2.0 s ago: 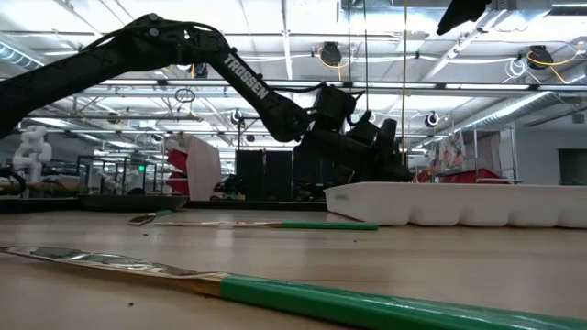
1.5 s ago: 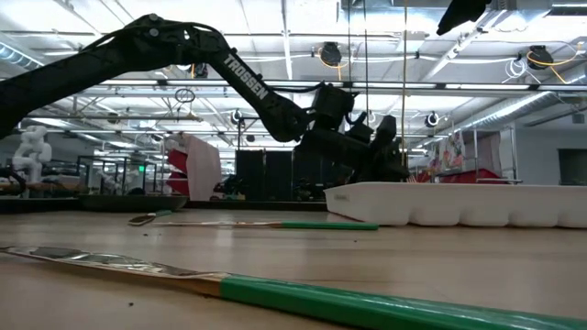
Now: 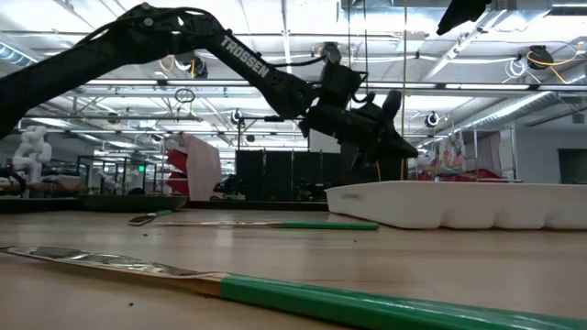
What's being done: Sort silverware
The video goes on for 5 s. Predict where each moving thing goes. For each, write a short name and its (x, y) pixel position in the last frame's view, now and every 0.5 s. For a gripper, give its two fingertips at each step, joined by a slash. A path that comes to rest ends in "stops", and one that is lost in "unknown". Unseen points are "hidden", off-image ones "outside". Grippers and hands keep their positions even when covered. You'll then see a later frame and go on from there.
robot's left gripper: (418, 151)/(418, 151) (427, 147)/(427, 147) (425, 157)/(425, 157) (422, 178)/(422, 178) (418, 191)/(418, 191) (416, 192)/(419, 190) (416, 190)/(422, 185) (405, 178)/(412, 173) (409, 134)/(415, 129) (339, 27)/(341, 22) (239, 34)/(240, 28)

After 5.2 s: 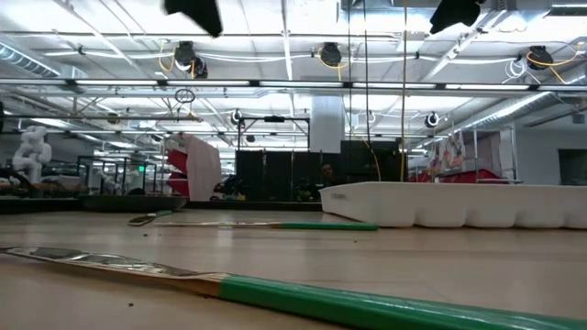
green-handled gold knife: (150, 217) (150, 217) (150, 217) (150, 217) (144, 217) (131, 217) (131, 217) (130, 217) (123, 217) (138, 210) (170, 198)
robot's left gripper: (220, 37)/(224, 32) (152, 146)/(164, 144) (161, 186)/(175, 185) (149, 190)/(173, 189) (156, 217)/(182, 216) (149, 191)/(175, 192) (127, 215)/(154, 216) (123, 224)/(146, 224) (130, 228)/(137, 228) (145, 218)/(147, 218) (177, 203)/(179, 203)
robot's right gripper: (429, 23)/(429, 32) (417, 37)/(417, 45) (411, 41)/(410, 49) stops

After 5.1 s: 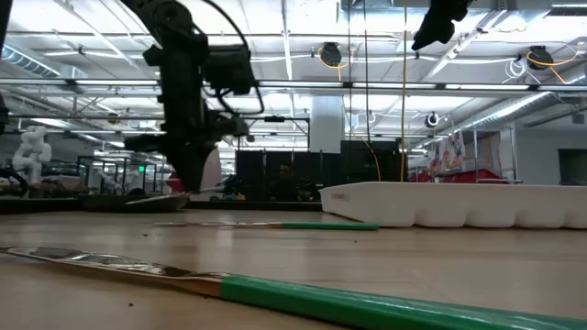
green-handled gold knife: (176, 195) (238, 145) (299, 94) (338, 78) (361, 109) (378, 149) (386, 172) hidden hidden hidden hidden
robot's left gripper: (189, 196)/(191, 195) (275, 133)/(276, 132) (321, 80)/(322, 79) (335, 76)/(334, 76) (358, 109)/(357, 110) (397, 136)/(396, 137) (396, 163)/(395, 164) (406, 181)/(405, 182) (404, 184)/(403, 185) (406, 182)/(401, 189) (410, 176)/(404, 183)

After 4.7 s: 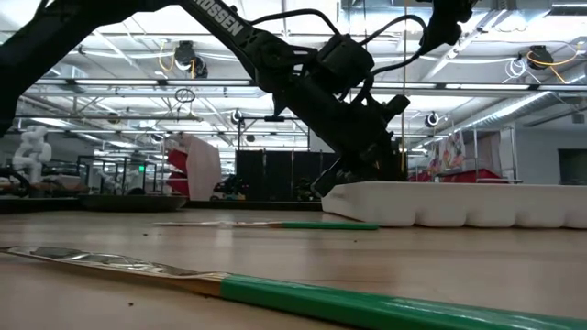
robot's left gripper: (406, 182)/(401, 189) (420, 125)/(417, 132) (306, 126)/(310, 127) (308, 167)/(312, 167) (304, 180)/(308, 179) (309, 190)/(314, 188) (315, 185)/(319, 183) (305, 145)/(306, 144) (233, 2)/(234, 2) outside outside
robot's right gripper: (419, 47)/(418, 55) (419, 47)/(418, 55) (422, 55)/(422, 61) (421, 55)/(422, 61) (421, 55)/(422, 61) (421, 54)/(421, 60) (420, 52)/(421, 59) (415, 53)/(418, 60) (362, 109)/(362, 109) (318, 156)/(318, 156) (312, 172)/(312, 172)

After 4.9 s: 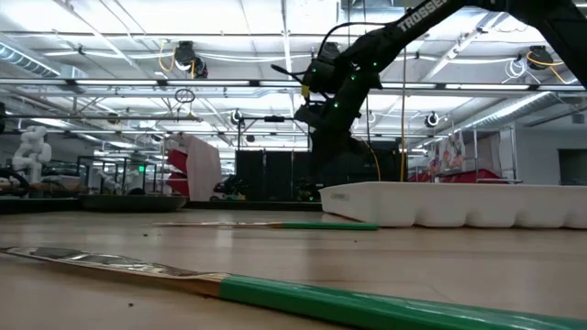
robot's left gripper: outside outside outside outside outside outside (174, 64)/(173, 62) (56, 127)/(21, 112) outside outside outside
robot's right gripper: (311, 172)/(311, 172) (316, 173)/(316, 173) (314, 180)/(314, 180) (319, 189)/(319, 189) (328, 191)/(328, 191) (307, 160)/(307, 160) (357, 41)/(357, 41) (406, 18)/(405, 24) stops

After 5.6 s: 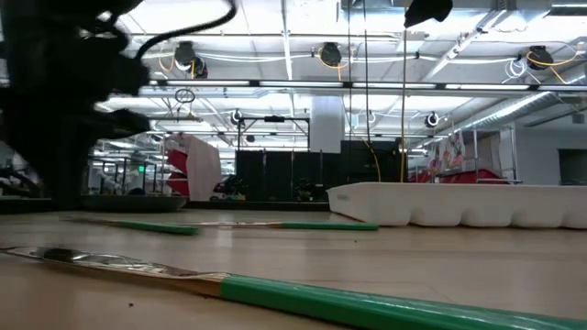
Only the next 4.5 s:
green-handled gold knife: (131, 225) (148, 225) (165, 225) (182, 225) (182, 225) (193, 225) stops
robot's left gripper: (56, 209)/(56, 209) (201, 163)/(198, 163) (197, 204)/(181, 203) (182, 245)/(160, 247) (169, 253)/(166, 254) (193, 205)/(193, 205) (204, 99)/(204, 99) (197, 10)/(197, 10) (176, 25)/(175, 24) (167, 28)/(166, 27)
robot's right gripper: (404, 19)/(403, 27) (406, 20)/(404, 28) (417, 26)/(414, 35) (418, 26)/(415, 35) (419, 26)/(415, 36) (419, 27)/(415, 36) (410, 68)/(407, 76) (338, 125)/(336, 135) (290, 192)/(291, 194) (301, 261)/(303, 256)

